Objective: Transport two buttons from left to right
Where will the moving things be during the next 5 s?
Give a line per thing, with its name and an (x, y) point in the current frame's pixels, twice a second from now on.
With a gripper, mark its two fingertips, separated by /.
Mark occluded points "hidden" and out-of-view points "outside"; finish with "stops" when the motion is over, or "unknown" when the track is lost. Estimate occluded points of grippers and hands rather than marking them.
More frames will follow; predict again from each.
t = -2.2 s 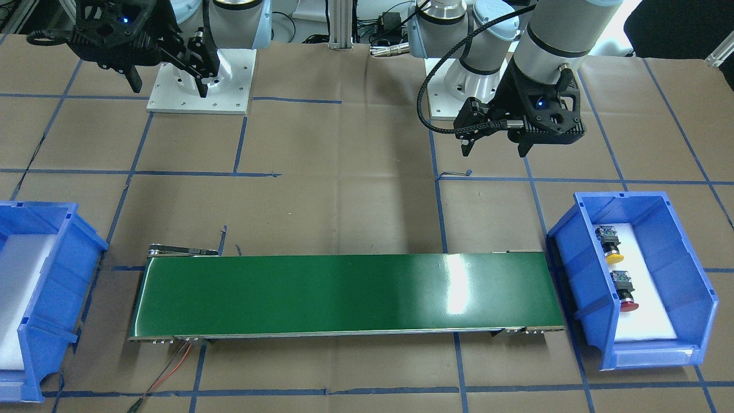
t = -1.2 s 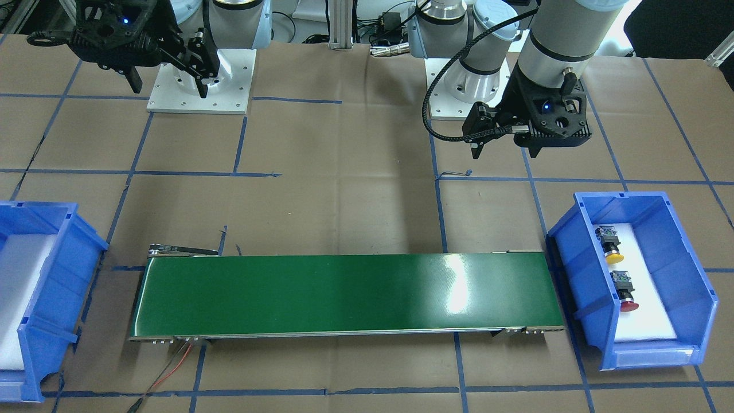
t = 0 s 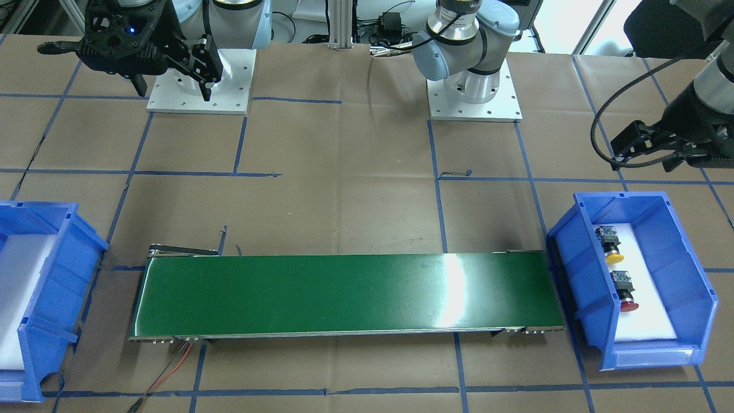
yellow push button: (610, 244) (610, 244) (610, 244) (610, 244) (610, 244) (611, 244) (620, 243) (629, 241) (658, 230) (648, 240) (590, 256)
robot's left gripper: (663, 169)/(615, 168) (688, 183)/(642, 180) (675, 207)/(630, 203) (649, 227)/(608, 223) (634, 242)/(594, 239) (631, 247)/(592, 244) (623, 247)/(593, 245) (627, 246)/(609, 245) (671, 227)/(651, 225) (652, 240)/(630, 238) (557, 257)/(535, 256)

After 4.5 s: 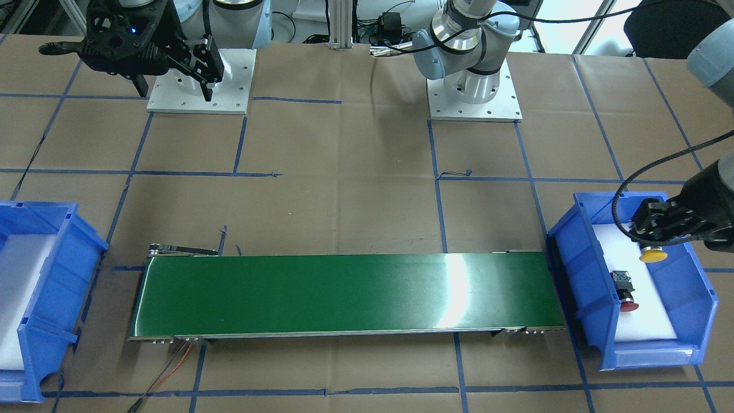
yellow push button: (649, 240) (590, 256) (531, 272) (506, 278) (496, 278) (487, 279) (476, 279) (464, 279) (453, 279) (441, 280) (430, 280)
robot's left gripper: (653, 240)/(631, 238) (558, 257)/(536, 256) (523, 274)/(503, 274) (522, 276)/(495, 277) (546, 274)/(499, 276) (575, 242)/(522, 244) (631, 241)/(578, 241) (679, 248)/(628, 244) (676, 263)/(629, 257) (661, 274)/(617, 268) (646, 275)/(605, 270)

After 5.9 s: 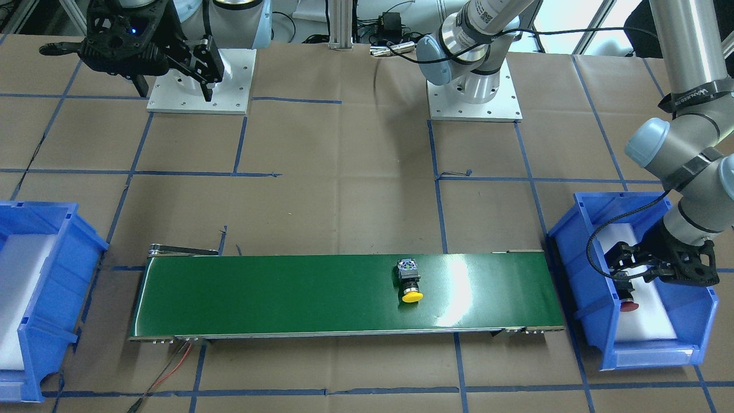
yellow push button: (409, 281) (398, 281) (385, 281) (373, 282) (360, 282) (348, 282) (336, 282) (323, 282) (311, 283) (298, 283) (285, 283)
red push button: (624, 290) (624, 290) (633, 291) (648, 291) (658, 270) (634, 256) (551, 262) (528, 274) (520, 281) stops
robot's left gripper: (645, 279)/(606, 275) (636, 283)/(607, 280) (629, 290)/(613, 288) (652, 291)/(634, 289) (683, 257)/(664, 254) (647, 250)/(627, 248) (557, 252)/(536, 253) (528, 268)/(509, 270) (526, 273)/(507, 274) (529, 276)/(511, 277) (534, 278)/(511, 278)

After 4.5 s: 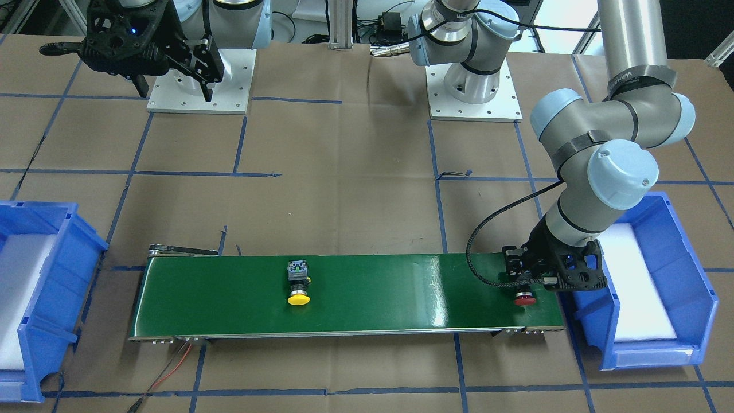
yellow push button: (298, 283) (285, 283) (273, 283) (261, 283) (248, 283) (237, 284) (225, 285) (211, 285) (184, 278) (157, 270) (128, 264)
red push button: (522, 285) (518, 286) (507, 286) (496, 286) (485, 286) (473, 286) (462, 287) (450, 287) (439, 287) (428, 288) (417, 288)
robot's left gripper: (529, 276)/(510, 277) (534, 278)/(511, 278) (551, 270)/(507, 271) (544, 239)/(497, 240) (529, 187)/(477, 186) (529, 170)/(476, 169) stops
robot's right gripper: (208, 98)/(149, 93) (208, 98)/(149, 93) (207, 98)/(148, 93) (208, 100)/(149, 96) (208, 163)/(149, 160) (208, 240)/(149, 237) (218, 272)/(164, 268) (226, 281)/(176, 277) (221, 284)/(184, 280) (213, 276)/(191, 274) (137, 254)/(112, 252)

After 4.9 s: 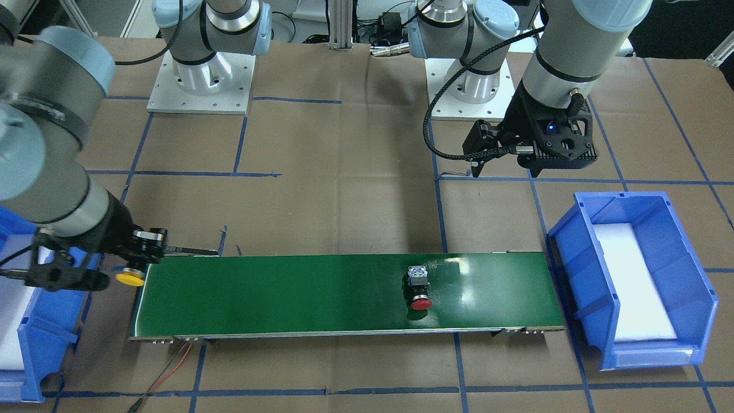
yellow push button: (134, 264) (88, 263) (42, 262) (2, 262) (13, 262) (24, 262) (33, 262) stops
red push button: (419, 288) (407, 288) (396, 288) (384, 288) (372, 288) (360, 289) (349, 289) (337, 290) (325, 290) (312, 290) (300, 290)
robot's right gripper: (157, 257)/(133, 255) (0, 242)/outside outside (14, 252)/outside (41, 255)/(21, 258) (42, 253)/(21, 255) (47, 252)/(14, 256) (30, 249)/outside outside (8, 209)/outside (110, 218)/(43, 217)

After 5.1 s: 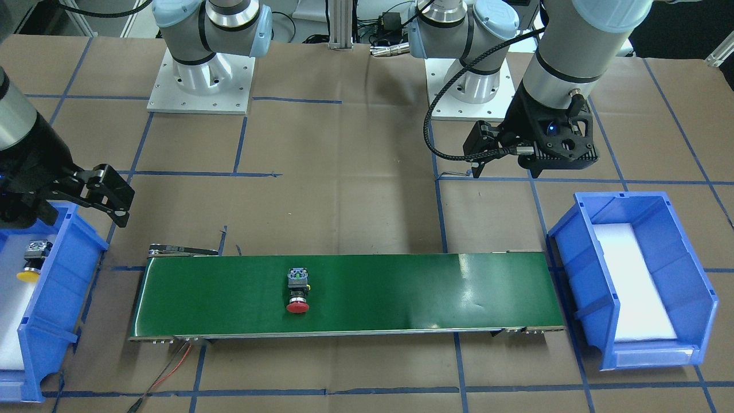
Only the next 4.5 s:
red push button: (298, 290) (285, 291) (272, 291) (259, 291) (246, 291) (233, 291) (220, 292) (207, 292) (202, 288) (200, 283)
robot's right gripper: (118, 219)/(51, 218) (157, 223)/(93, 220) (162, 230)/(99, 228) (169, 238)/(107, 237) (178, 253)/(119, 251) (188, 270)/(133, 268) (212, 288)/(161, 287) (223, 298)/(174, 298) (221, 296)/(187, 295) (203, 286)/(181, 285)

